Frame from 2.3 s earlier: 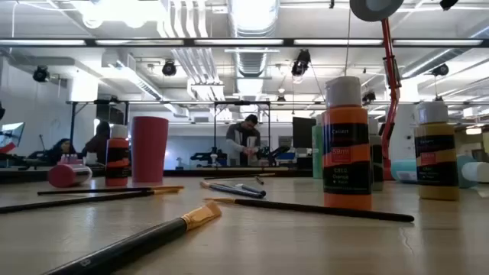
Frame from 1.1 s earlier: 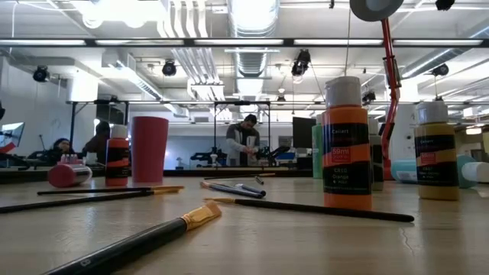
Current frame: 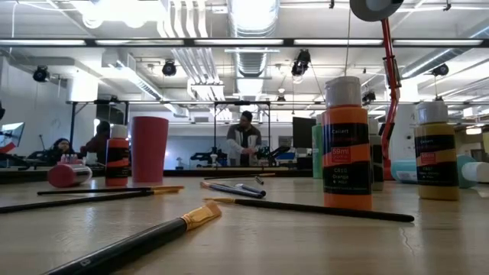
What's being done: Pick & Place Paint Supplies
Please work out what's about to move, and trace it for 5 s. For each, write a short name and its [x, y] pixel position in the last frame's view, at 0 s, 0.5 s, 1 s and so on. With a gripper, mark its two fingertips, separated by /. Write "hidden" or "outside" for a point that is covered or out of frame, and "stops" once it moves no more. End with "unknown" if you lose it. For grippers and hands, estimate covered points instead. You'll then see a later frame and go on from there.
robot's left gripper: outside outside outside outside outside outside [199, 17]/[200, 14] [228, 53]/[229, 51] [239, 77]/[239, 76] [241, 106]/[242, 105] [246, 140]/[246, 139]
robot's right gripper: outside outside outside outside/[331, 1] [300, 58]/[301, 58] [292, 93]/[293, 92] [333, 65]/[334, 67] [365, 62]/[365, 62] [382, 70]/[382, 70] stops

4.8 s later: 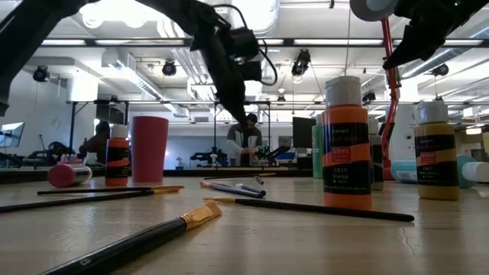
thin black paintbrush: [239, 176] [239, 176] [239, 176] [239, 176] [239, 176] [239, 176] [239, 176] [239, 176] [240, 146] [241, 95] [217, 43]
robot's left gripper: [244, 127]/[244, 126] [249, 152]/[250, 151] [252, 153]/[253, 152] [250, 159]/[251, 158] [248, 174]/[250, 174] [248, 174]/[250, 175] [247, 180]/[249, 180] [248, 180]/[248, 180] [250, 164]/[251, 164] [253, 86]/[253, 86] [221, 28]/[221, 27]

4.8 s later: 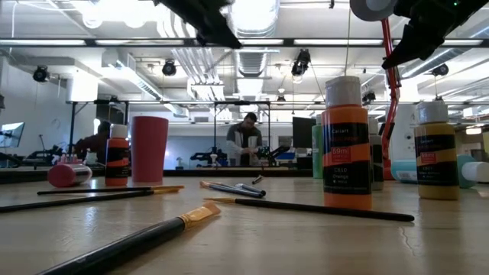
thin black paintbrush: [230, 53] [196, 28] [173, 52] [155, 90] [154, 112] [155, 126] [158, 142] [158, 146] [157, 146] [157, 146] hidden
robot's left gripper: [237, 44]/[237, 43] [202, 20]/[202, 20] [179, 45]/[179, 45] [160, 81]/[161, 81] [158, 104]/[159, 103] [160, 117]/[161, 117] [160, 119]/[163, 118] [177, 73]/[179, 70] [195, 16]/[193, 10] outside [192, 36]/[186, 30]

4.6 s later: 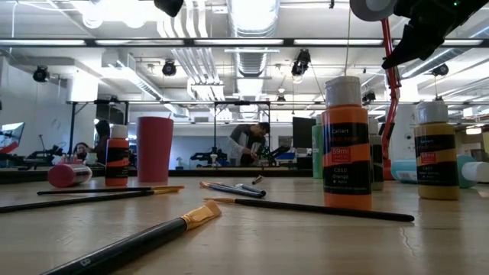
black paintbrush with orange bristles: [111, 190] [111, 190] [111, 190] [111, 190] [111, 190] [111, 190] [111, 190] [128, 150] [194, 25] [194, 26] [181, 43]
robot's left gripper: outside [188, 53]/[180, 46] [177, 107]/[154, 90] [175, 155]/[151, 147] [178, 184]/[153, 186] [181, 196]/[161, 198] [175, 196]/[171, 197] [195, 133]/[195, 133] outside outside [192, 18]/[192, 18]

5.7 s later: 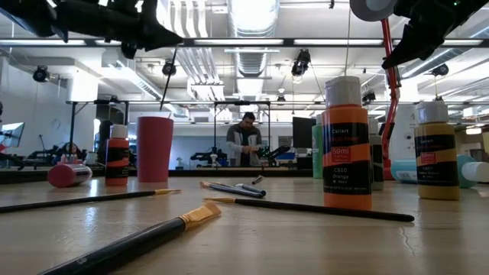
black paintbrush with orange bristles: [170, 74] [167, 81] [162, 97] [161, 105] [162, 110] [159, 122] [155, 134] [154, 138] [153, 144] stops
robot's left gripper: [180, 41]/[180, 41] [178, 47]/[178, 47] [174, 61]/[174, 61] [171, 68]/[171, 68] [174, 78]/[174, 78] [175, 87]/[175, 87] [169, 102]/[169, 102] [168, 103]/[168, 103] [168, 108]/[168, 108] [167, 108]/[169, 107] [178, 80]/[180, 79]

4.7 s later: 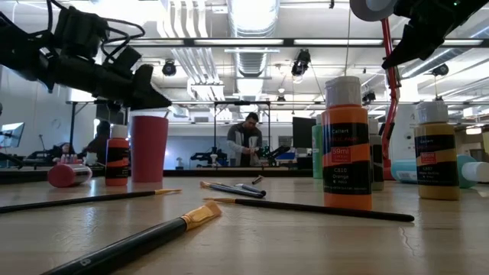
robot's left gripper: [168, 104]/[171, 103] [184, 61]/[186, 59] [201, 9]/[201, 5] [219, 4]/outside [230, 6]/[228, 1] [229, 48]/[221, 38] [223, 76]/[207, 68] [215, 141]/[194, 138] [214, 176]/[189, 176] [226, 175]/[201, 178] [223, 204]/[198, 211]

